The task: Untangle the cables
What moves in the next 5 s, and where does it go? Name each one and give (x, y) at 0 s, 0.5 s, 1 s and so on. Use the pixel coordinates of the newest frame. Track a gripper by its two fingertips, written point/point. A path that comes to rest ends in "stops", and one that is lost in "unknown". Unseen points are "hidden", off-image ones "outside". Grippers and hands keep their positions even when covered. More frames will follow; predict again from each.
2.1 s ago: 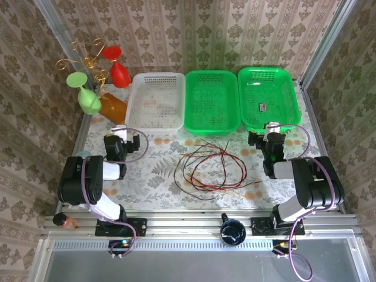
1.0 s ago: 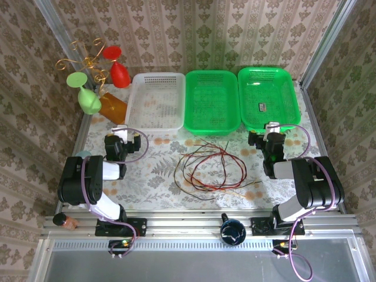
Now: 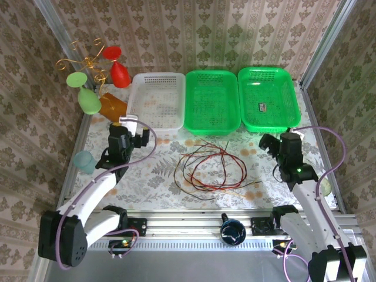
yellow cable: (216, 180) (216, 180) (216, 180) (216, 177) (218, 168) (221, 154) (215, 158) (221, 135) (216, 135) (219, 135) (224, 128)
black cable: (209, 176) (209, 176) (209, 176) (209, 174) (212, 165) (217, 153) (213, 155) (220, 136) (215, 135) (217, 135) (222, 130)
red and black twisted cables: (216, 167) (216, 167) (216, 167) (216, 165) (218, 160) (221, 152) (217, 154) (215, 154) (214, 157) (209, 156) (208, 156)
yellow and black twisted cables: (194, 182) (194, 182) (194, 182) (194, 182) (194, 182) (194, 182) (193, 182) (191, 184) (189, 188) stops
robot's left gripper: (121, 124)/(144, 128) (164, 133)/(184, 142) (184, 133)/(202, 143) (190, 132)/(207, 141) (197, 127)/(212, 136) (192, 125)/(208, 134) (193, 122)/(208, 130) (186, 119)/(201, 124) (187, 119)/(201, 124) (174, 122)/(189, 130) (175, 130)/(190, 137)
robot's right gripper: (267, 138)/(287, 148) (253, 168)/(264, 176) (255, 177)/(259, 180) (257, 176)/(257, 176) (263, 147)/(263, 147) (265, 127)/(265, 127) (251, 126)/(251, 126) (258, 91)/(258, 91) (241, 101)/(241, 101) (243, 96)/(243, 96) (257, 81)/(258, 81)

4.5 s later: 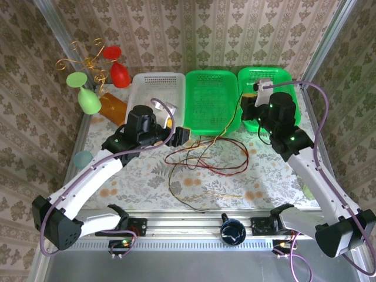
yellow cable: (219, 135) (224, 128) (230, 122) (231, 120) (216, 129) (207, 138) (206, 139) (205, 140) (206, 138) (205, 134) (205, 133)
black cable: (217, 135) (222, 130) (226, 125) (228, 123) (218, 129) (210, 133) (209, 134) (209, 134) (208, 131) (207, 129) (206, 129)
robot's left gripper: (174, 122)/(189, 130) (175, 130)/(190, 137) (176, 131)/(189, 136) (158, 122)/(172, 126) (163, 105)/(175, 109) (203, 97)/(208, 102) (211, 104)/(213, 110) (217, 110)/(217, 112) (216, 110)/(216, 110) (209, 105)/(209, 105) (209, 105)/(209, 105)
robot's right gripper: (243, 96)/(244, 96) (257, 81)/(258, 81) (268, 69)/(268, 69) (262, 71)/(263, 71) (237, 86)/(238, 86) (225, 95)/(225, 94) (222, 93)/(223, 93) (221, 94)/(221, 93) (221, 94)/(222, 93) (224, 97)/(232, 89) (212, 102)/(216, 99)

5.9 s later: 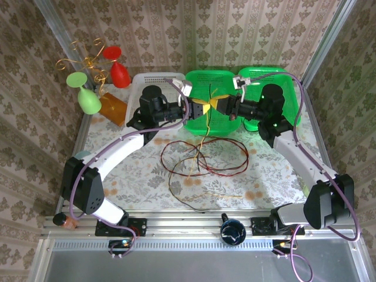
yellow cable: (205, 133) (202, 126) (213, 113) (209, 101) (188, 94) (166, 97) (171, 100) (182, 103) (198, 96) (209, 95) (218, 106)
black cable: (206, 129) (205, 126) (218, 121) (230, 119) (232, 119) (247, 123) (248, 98) (253, 82) (249, 91) (248, 103) (247, 103)
red and black twisted cables: (206, 157) (206, 157) (206, 157) (209, 159) (210, 160) (211, 161) (215, 162) (219, 161) stops
robot's left gripper: (209, 106)/(209, 106) (205, 102)/(205, 102) (187, 96)/(187, 96) (175, 97)/(175, 97) (152, 92)/(152, 92) (143, 92)/(143, 92) (148, 94)/(148, 94) (160, 96)/(160, 97) (176, 82)/(176, 82) (195, 78)/(195, 78) (205, 95)/(206, 95)
robot's right gripper: (211, 101)/(211, 101) (215, 100)/(215, 100) (242, 98)/(242, 98) (261, 94)/(262, 94) (266, 96)/(267, 96) (270, 84)/(271, 84) (284, 45)/(284, 45) (297, 20)/(297, 19) (279, 46)/(279, 46) (280, 59)/(280, 59) (277, 62)/(277, 62)

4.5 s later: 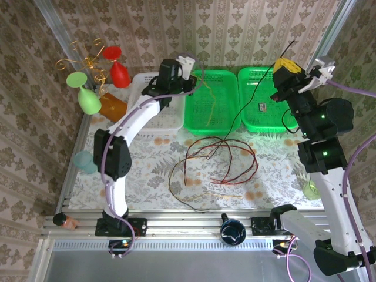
yellow cable: (209, 95) (218, 106) (221, 89) (219, 91) stops
black cable: (248, 103) (247, 103) (246, 105) (245, 95) (244, 86) (248, 72) (252, 68) (255, 65) (259, 59) (262, 54) (260, 83)
robot's left gripper: (195, 78)/(195, 78) (205, 95)/(206, 95) (198, 95)/(208, 99) (194, 106)/(202, 116) (200, 132)/(205, 146) (208, 131)/(212, 147) (213, 134)/(216, 146) (215, 137)/(217, 142) (213, 132)/(216, 141) (205, 128)/(210, 138) (200, 131)/(206, 141)
robot's right gripper: (280, 60)/(280, 59) (277, 62)/(277, 62) (275, 64)/(275, 64) (270, 63)/(270, 63) (281, 36)/(281, 36) (282, 21)/(282, 21) (281, 20)/(281, 20) (282, 17)/(283, 17) (289, 4)/(290, 3) outside (267, 50)/(267, 50)

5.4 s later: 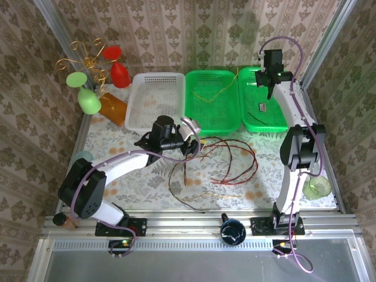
yellow cable: (217, 93) (217, 93) (217, 93) (217, 93) (217, 93) (217, 93) (217, 92) (213, 89) (211, 92) (211, 108) (211, 114)
black cable: (258, 106) (262, 106) (266, 106) stops
robot's left gripper: (199, 132)/(205, 142) (194, 135)/(201, 145) (193, 137)/(200, 146) (193, 138)/(200, 148) (191, 137)/(198, 147) (186, 137)/(193, 146) (182, 137)/(190, 146) (177, 136)/(186, 145) (173, 136)/(182, 145) stops
robot's right gripper: (267, 74)/(268, 74) (257, 100)/(257, 100) (251, 90)/(257, 93) (252, 77)/(265, 83) (222, 84)/(232, 90) (220, 89)/(227, 95) (218, 89)/(222, 94) (215, 89)/(216, 89) (219, 80)/(219, 80) (216, 98)/(217, 98) (211, 106)/(220, 107)

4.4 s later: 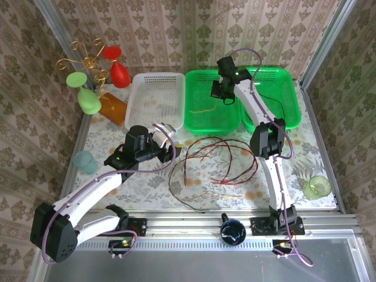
yellow cable: (211, 106) (210, 115) (211, 111) stops
yellow and black twisted cables: (189, 188) (189, 188) (189, 188) (189, 188) (189, 188) (189, 188) (189, 188) (189, 188) (189, 186) (192, 171) (195, 160)
robot's left gripper: (172, 136)/(181, 146) (173, 137)/(181, 146) (171, 138)/(180, 147) (166, 155)/(176, 163) (155, 169)/(167, 172) (147, 175)/(160, 173) (145, 177)/(158, 174) (145, 178)/(158, 175) (145, 171)/(158, 170) (154, 147)/(167, 154) (171, 131)/(182, 141)
robot's right gripper: (217, 95)/(217, 95) (212, 106)/(218, 107) (213, 100)/(224, 102) (217, 144)/(229, 142) (197, 184)/(202, 173) (197, 194)/(196, 183) (203, 200)/(200, 189) (201, 194)/(201, 191) (201, 189)/(200, 188) (193, 161)/(193, 161) (193, 134)/(193, 133)

